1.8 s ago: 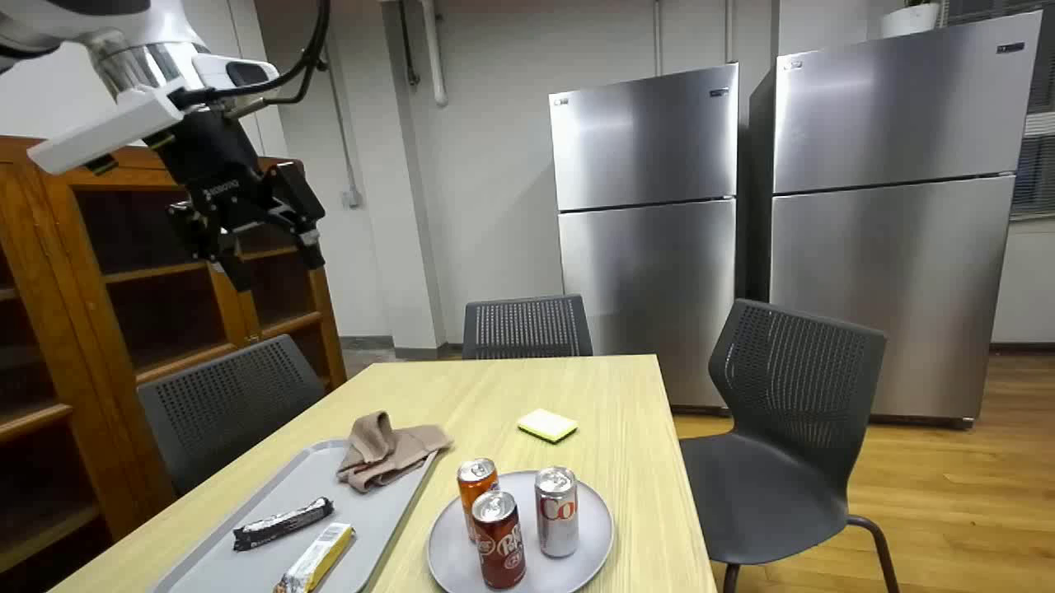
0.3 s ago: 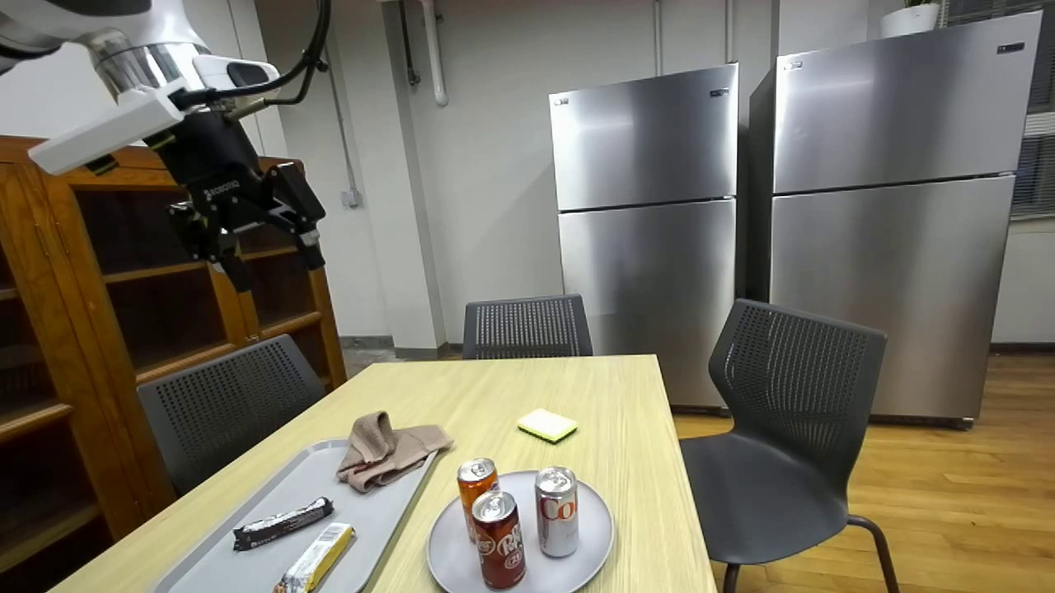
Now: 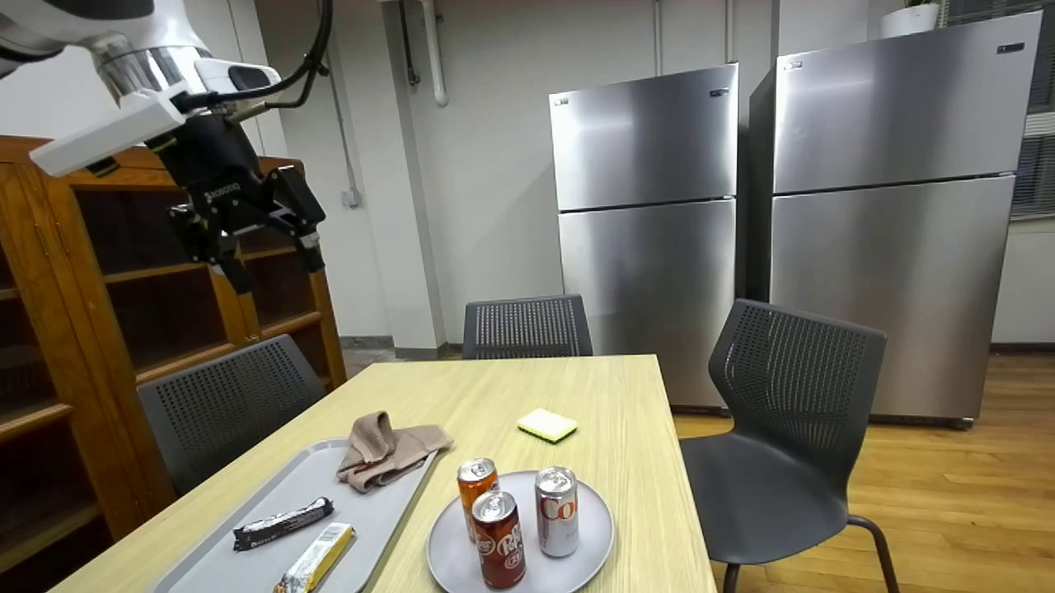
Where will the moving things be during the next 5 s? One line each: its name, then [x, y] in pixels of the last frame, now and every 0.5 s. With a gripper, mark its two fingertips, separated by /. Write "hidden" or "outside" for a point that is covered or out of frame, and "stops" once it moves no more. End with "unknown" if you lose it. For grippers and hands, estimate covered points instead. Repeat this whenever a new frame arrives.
gripper: [319, 269]/[252, 291] [292, 295]/[222, 312] [282, 326]/[218, 337] [271, 367]/[216, 371] [263, 394]/[215, 395] [264, 393]/[215, 393] [240, 407]/[199, 402] [214, 447]/[193, 433] [233, 466]/[210, 453] [262, 489]/[234, 478] [270, 495]/[242, 483]

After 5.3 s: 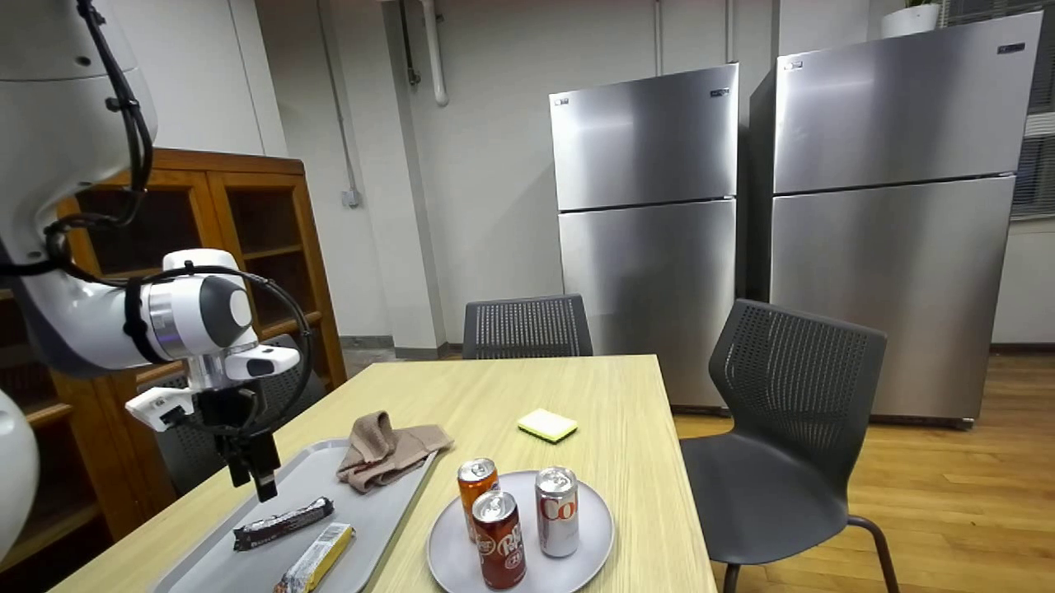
dark wrapped candy bar: [282, 524] [282, 524] [282, 524] [282, 524] [282, 524] [281, 522] [272, 510] [250, 485] [239, 467] [226, 477] [221, 490]
gripper: [271, 495]/[243, 483] [282, 500]/[254, 485] [284, 524]/[258, 505] [279, 537]/[257, 516] [276, 543]/[266, 532] [274, 539]/[267, 533] [265, 525]/[257, 520] [247, 495]/[237, 493] [235, 478]/[224, 476] [225, 488]/[213, 488] [222, 498]/[206, 498]

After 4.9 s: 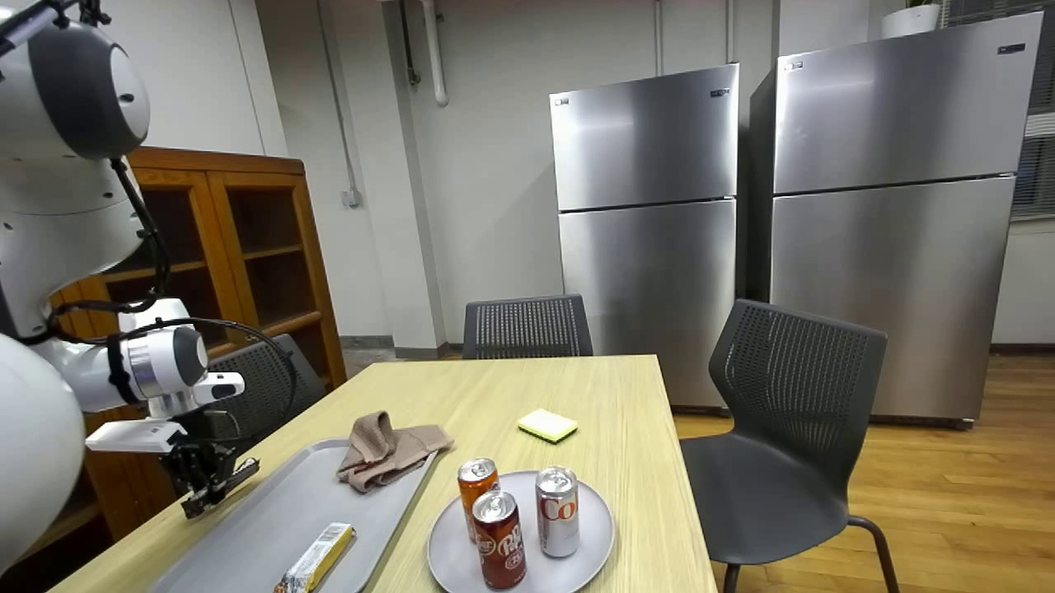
gripper: [221, 498]/[207, 498] [232, 488]/[195, 489] [245, 468]/[203, 469] [259, 473]/[216, 475] [288, 479]/[243, 483] [299, 499]/[250, 503] [307, 510]/[257, 513] [337, 511]/[284, 514] [335, 515]/[281, 518] [339, 531]/[283, 537] [343, 550]/[285, 556]

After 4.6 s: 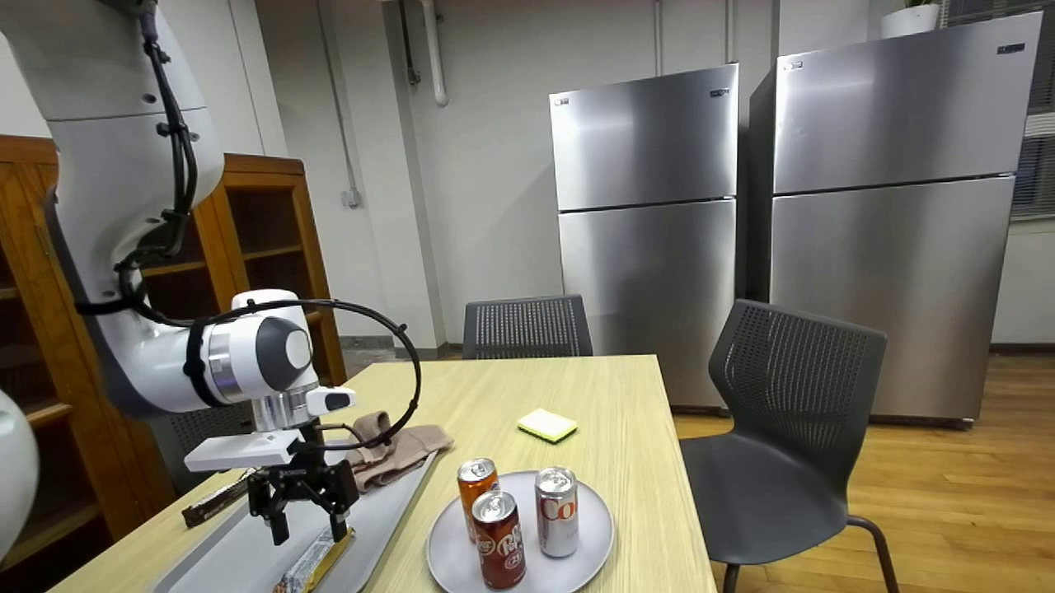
yellow and white snack bar: [315, 562] [315, 562] [315, 562] [313, 561] [293, 543] [266, 526] [238, 509] [212, 498] [195, 509] [181, 518] [178, 525]
gripper: [340, 535]/[284, 541] [343, 551]/[286, 557] [334, 559]/[306, 561] [333, 559]/[308, 561] [312, 539]/[287, 540] [282, 509]/[259, 510] [253, 487]/[230, 489] [230, 491]/[207, 492] [209, 502]/[186, 504] [199, 516]/[176, 518] [198, 519]/[175, 521]

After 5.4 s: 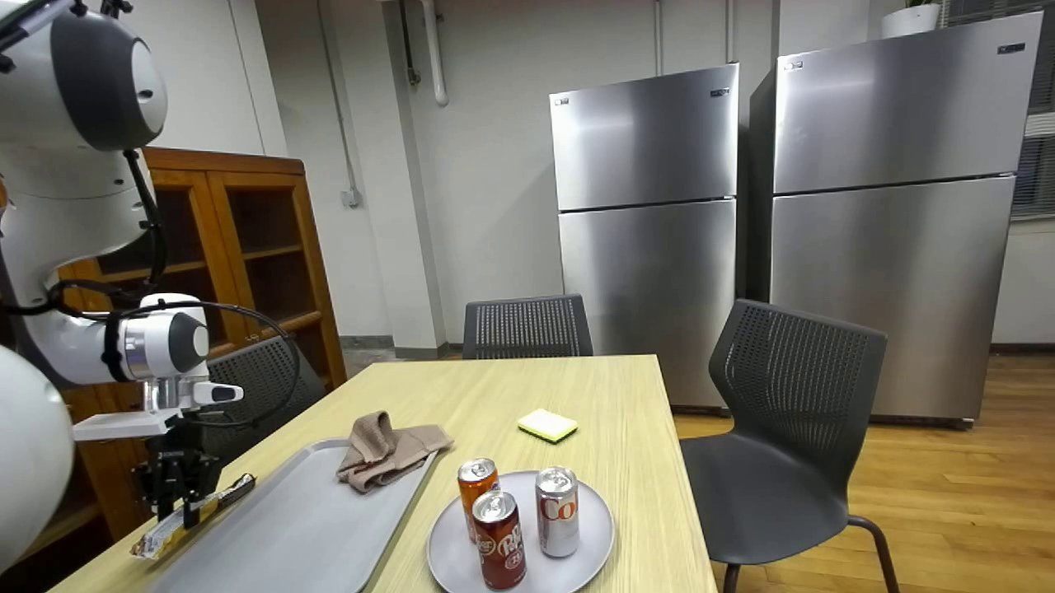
gripper: [195, 523]/[171, 525] [193, 523]/[170, 525] [191, 520]/[170, 520] [191, 528]/[171, 528] [191, 534]/[170, 534] [203, 521]/[160, 521] [241, 490]/[202, 488] [282, 469]/[255, 460] [320, 464]/[302, 450] [340, 464]/[323, 448] [340, 464]/[323, 448]

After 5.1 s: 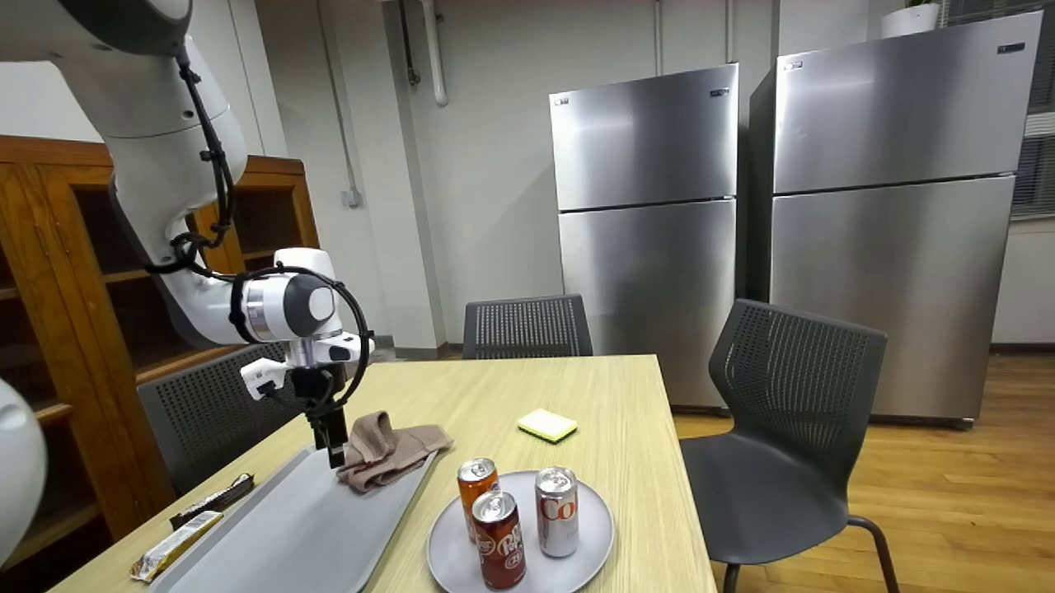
gripper: [340, 464]/[323, 448] [346, 465]/[329, 449] [365, 448]/[351, 431] [370, 438]/[354, 421] [372, 428]/[358, 409] [378, 429]/[367, 410] [378, 451]/[369, 431] [377, 464]/[369, 444] [379, 470]/[371, 450] [378, 469]/[372, 455] [375, 464]/[373, 461]

